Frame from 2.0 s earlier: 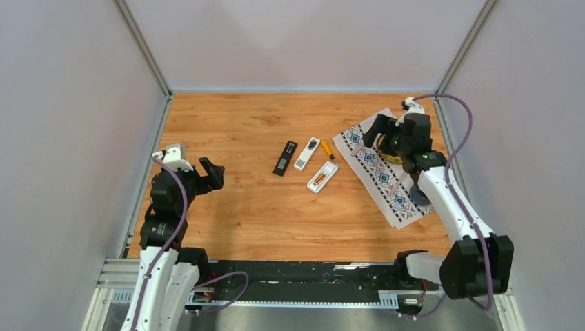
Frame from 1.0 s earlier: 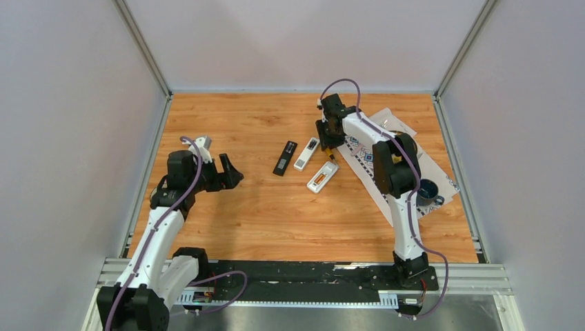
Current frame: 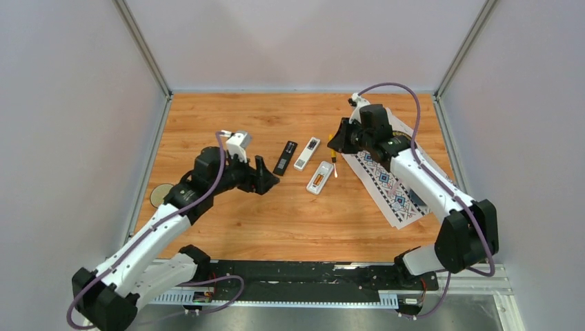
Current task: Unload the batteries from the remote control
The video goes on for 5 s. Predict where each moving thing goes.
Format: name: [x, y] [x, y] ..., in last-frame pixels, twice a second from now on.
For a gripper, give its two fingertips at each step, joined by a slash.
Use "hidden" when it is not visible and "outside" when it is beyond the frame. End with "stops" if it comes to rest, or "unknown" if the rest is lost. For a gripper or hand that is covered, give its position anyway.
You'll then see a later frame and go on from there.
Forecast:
yellow-handled screwdriver: [333, 156] [331, 160] [328, 158] [315, 154] [313, 170] [313, 184] stops
robot's left gripper: [260, 173]/[278, 179] [313, 169]/[328, 175] [336, 171]/[336, 171] [319, 169]/[319, 169] [317, 184]/[317, 184] [316, 195]/[316, 195] [310, 181]/[315, 202] [319, 181]/[319, 181] stops
robot's right gripper: [331, 144]/[333, 144] [328, 146]/[331, 146] [329, 148]/[331, 148] [327, 144]/[344, 144] [325, 156]/[326, 142] [315, 167]/[315, 163] [313, 168]/[313, 165] [313, 168]/[313, 166] [314, 169]/[320, 153] [315, 170]/[316, 166] [313, 175]/[313, 172]

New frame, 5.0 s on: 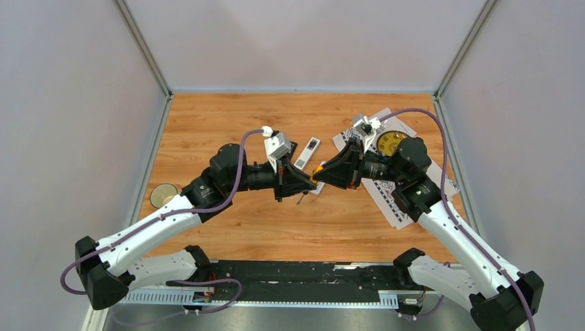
yellow-handled screwdriver: [311, 185] [311, 185] [319, 182] [347, 169] [351, 171] [354, 172] [354, 171] [351, 176] [343, 187] [341, 189] [332, 192]
white remote with open battery compartment: [320, 177] [320, 177] [320, 177] [320, 177] [320, 177] [320, 177] [316, 184] [312, 199] [315, 218] stops
small orange battery: hidden hidden hidden [319, 180] [319, 180] hidden hidden hidden hidden hidden [310, 222]
small orange battery: hidden hidden hidden [316, 179] [316, 179] hidden hidden hidden hidden hidden [308, 219]
robot's left gripper: [316, 184]/[316, 184] [316, 185]/[316, 185] [304, 179]/[313, 198] [275, 187]/[295, 197] [285, 185]/[305, 194] [308, 177]/[326, 186] [311, 183]/[321, 189] [294, 202]/[304, 210] [298, 218]/[312, 231] [293, 204]/[313, 221] [276, 219]/[294, 236]
robot's right gripper: [313, 175]/[313, 172] [313, 173]/[313, 172] [317, 169]/[318, 167] [351, 156]/[354, 156] [357, 157]/[359, 157] [360, 158]/[362, 158] [360, 158]/[362, 158] [356, 161]/[358, 161] [348, 172]/[350, 172] [346, 175]/[348, 175] [335, 177]/[337, 177]

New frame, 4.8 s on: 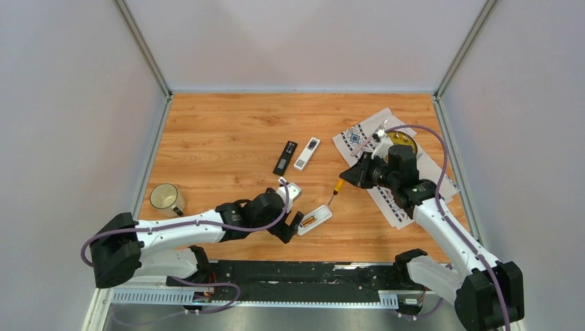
yellow-handled screwdriver: [336, 190] [324, 195] [324, 196] [321, 198] [320, 199] [318, 201] [316, 202] stops
robot's left gripper: [278, 214]/[297, 230] [282, 222]/[298, 237] [294, 219]/[307, 234] [295, 223]/[305, 235] stops
robot's right gripper: [341, 175]/[343, 175] [328, 179]/[330, 179] [327, 181]/[329, 181] [323, 184]/[325, 184] [322, 185]/[324, 185] [320, 187]/[322, 187] [316, 188]/[319, 188] [314, 190]/[316, 189] [314, 191]/[316, 190] [319, 190]/[321, 190] [315, 200]/[317, 199]

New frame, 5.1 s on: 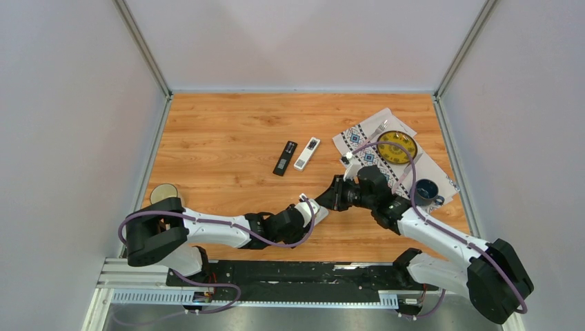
robot's right gripper: [316, 201]/[317, 200] [320, 188]/[323, 188] [319, 184]/[321, 184] [317, 186]/[319, 185] [319, 187]/[321, 186] [317, 187]/[319, 187] [309, 191]/[310, 191] [308, 188]/[310, 188] [318, 185]/[320, 185] [318, 185]/[320, 185] [309, 188]/[311, 189]

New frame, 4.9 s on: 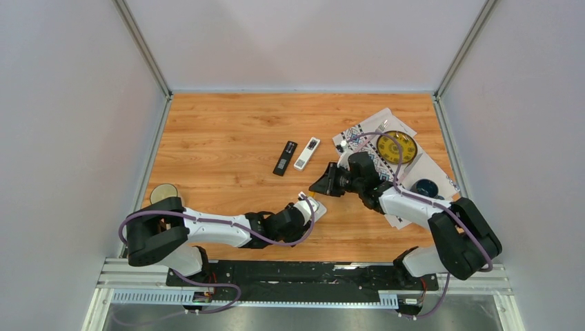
yellow-handled screwdriver: [311, 200] [306, 201] [313, 194] [321, 191] [323, 190] [323, 190] [323, 190] [322, 190] [320, 189] [314, 184] [314, 183]
robot's left gripper: [293, 223]/[301, 232] [292, 223]/[301, 232] [290, 220]/[299, 229] [286, 211]/[300, 225] [282, 204]/[295, 215] [288, 203]/[300, 213] [293, 217]/[299, 221] [307, 217]/[312, 220] [297, 214]/[304, 217] [291, 208]/[298, 209] [299, 201]/[305, 201]
robot's right gripper: [311, 188]/[312, 188] [302, 190]/[303, 190] [317, 179]/[318, 180] [327, 174]/[329, 175] [327, 175]/[329, 175] [327, 174]/[329, 175] [327, 174]/[329, 174] [327, 174]/[328, 174] [325, 174]/[327, 174] [317, 168]/[319, 169] [317, 168]/[319, 168]

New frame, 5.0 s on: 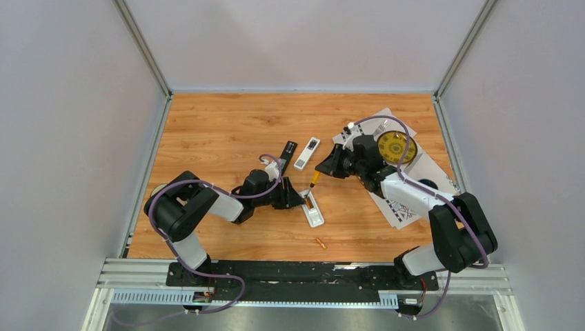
yellow-handled screwdriver: [314, 183] [314, 185] [314, 188] [313, 189] [314, 190] [321, 196] [328, 195] [332, 193] [336, 187] [339, 182] [338, 182]
white remote with open battery compartment: [311, 208] [311, 208] [311, 208] [309, 208] [311, 207] [316, 209] [323, 209] stops
small orange battery: [308, 203] [308, 203] [308, 203] [306, 203] [307, 203] [313, 204] [319, 205] [322, 204] [334, 172] [338, 161] [338, 161]
robot's left gripper: [299, 201]/[305, 201] [295, 209]/[300, 209] [298, 213]/[299, 213] [301, 211]/[302, 211] [303, 210]/[303, 210] [304, 205]/[304, 205] [305, 204]/[305, 204] [305, 204]/[305, 204] [300, 207]/[304, 206] [273, 189]/[289, 195] [242, 194]/[261, 199]
robot's right gripper: [317, 168]/[319, 168] [317, 172]/[319, 172] [317, 174]/[319, 174] [316, 176]/[318, 176] [317, 176]/[319, 177] [323, 180]/[326, 181] [330, 180]/[332, 180] [336, 177]/[338, 177] [338, 173]/[341, 173] [343, 168]/[346, 168] [343, 168]/[345, 168]

